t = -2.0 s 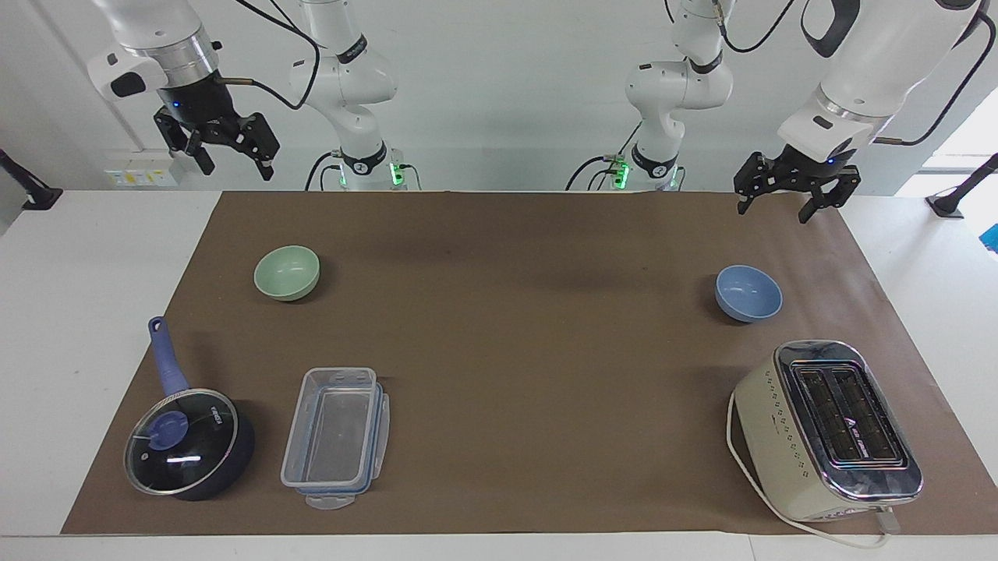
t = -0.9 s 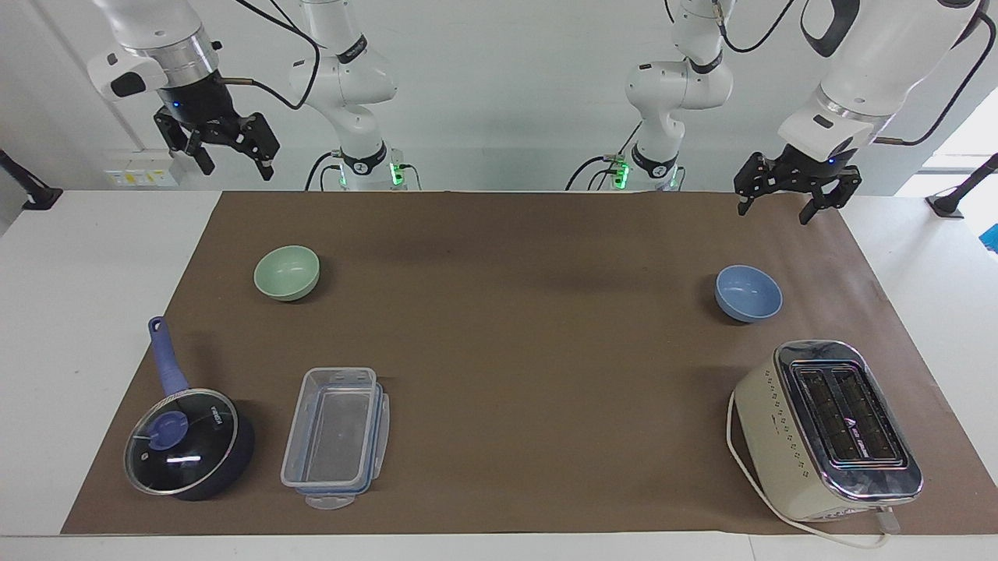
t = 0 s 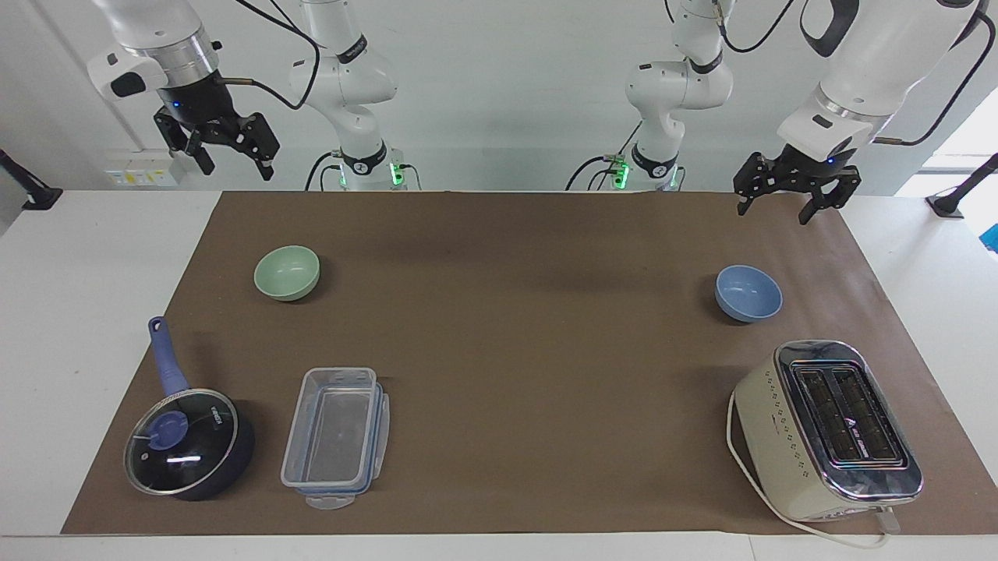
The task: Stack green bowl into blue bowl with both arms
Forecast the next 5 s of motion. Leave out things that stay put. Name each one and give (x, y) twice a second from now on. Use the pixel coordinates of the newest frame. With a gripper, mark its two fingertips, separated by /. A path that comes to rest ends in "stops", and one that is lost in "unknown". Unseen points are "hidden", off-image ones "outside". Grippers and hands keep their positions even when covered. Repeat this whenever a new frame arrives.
robot's left gripper: (744, 210)/(801, 218) (744, 210)/(801, 218) (744, 210)/(800, 218) (743, 210)/(800, 218) (743, 210)/(800, 218) (743, 210)/(800, 218) (743, 210)/(800, 218) (743, 210)/(800, 218) (743, 211)/(800, 218) (756, 222)/(812, 231) (792, 248)/(844, 258)

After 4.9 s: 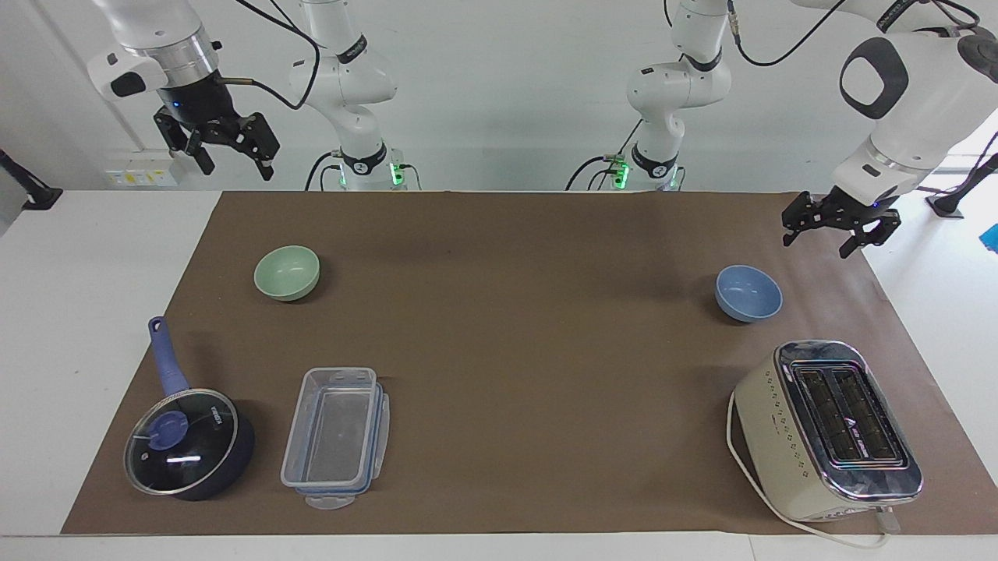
blue bowl: (748, 293) (748, 293) (748, 293) (748, 293) (747, 291) (738, 285) (676, 278) (569, 281) (543, 290) stops
robot's left gripper: (789, 241)/(842, 251) (786, 277)/(834, 284) (770, 302)/(812, 307) (757, 301)/(796, 307) (768, 304)/(776, 306) (763, 295)/(765, 295) (679, 292)/(681, 292) (585, 291)/(587, 292) (567, 301)/(571, 302) (560, 296)/(596, 302) (622, 267)/(669, 275)

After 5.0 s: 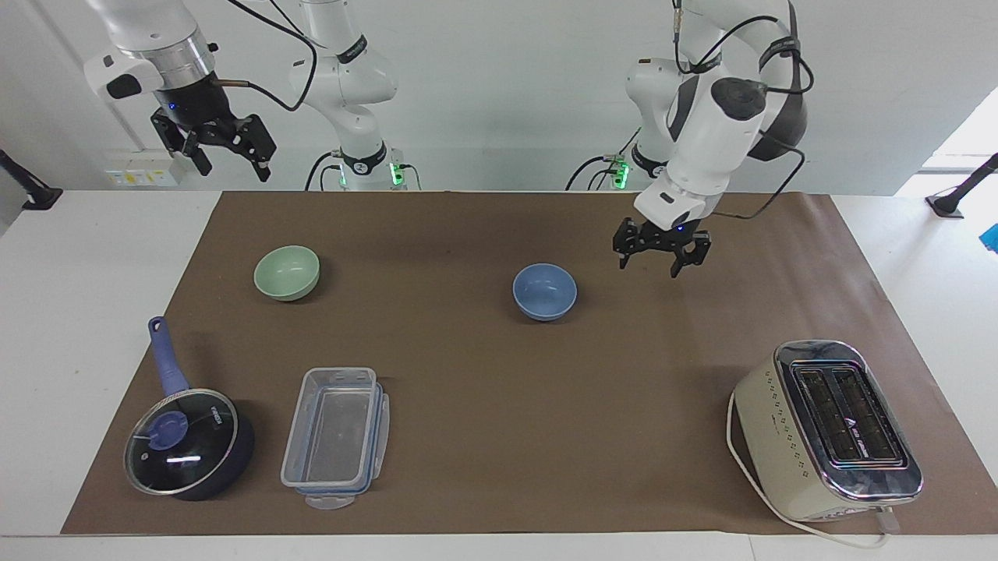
green bowl: (287, 273) (287, 273) (287, 273) (287, 273) (289, 273) (291, 271) (295, 266) (347, 262) (440, 261) (507, 267) (538, 277)
robot's left gripper: (628, 264)/(675, 272) (696, 228)/(750, 236) (733, 212)/(789, 219) stops
robot's right gripper: (209, 173)/(263, 179) (216, 212)/(268, 215) (220, 256)/(267, 255) (230, 273)/(272, 270) (248, 273)/(275, 271) (261, 273)/(263, 273) (259, 267)/(261, 267) (308, 263)/(310, 263) (408, 259)/(410, 259) (476, 267)/(478, 267) (504, 275)/(506, 275)

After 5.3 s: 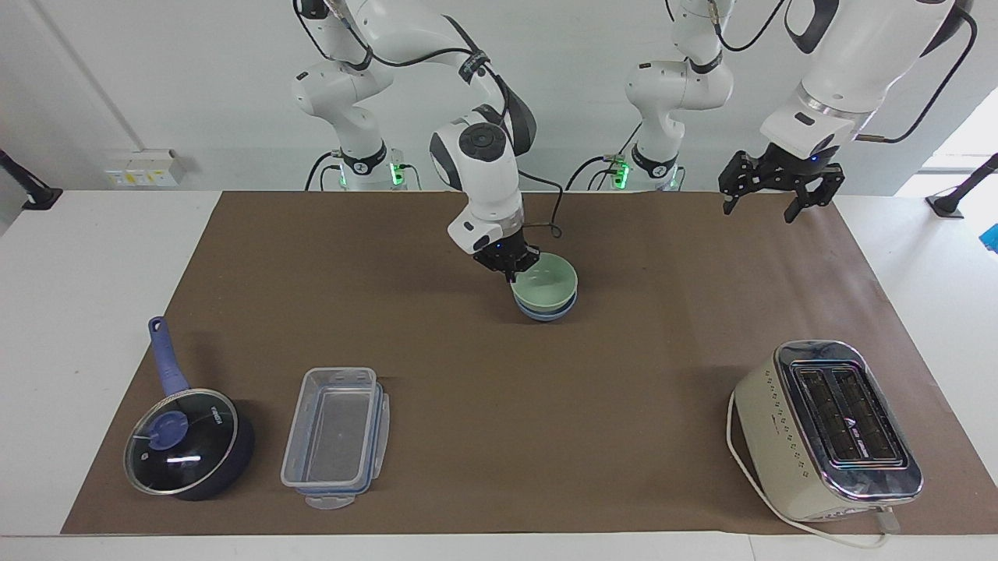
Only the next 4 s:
robot's right gripper: (511, 280)/(513, 280) (510, 281)/(512, 281) (510, 283)/(515, 283) (491, 279)/(525, 281) (384, 266)/(433, 270) (277, 227)/(330, 233) (228, 181)/(283, 189) (203, 175)/(258, 182) (205, 174)/(261, 180)

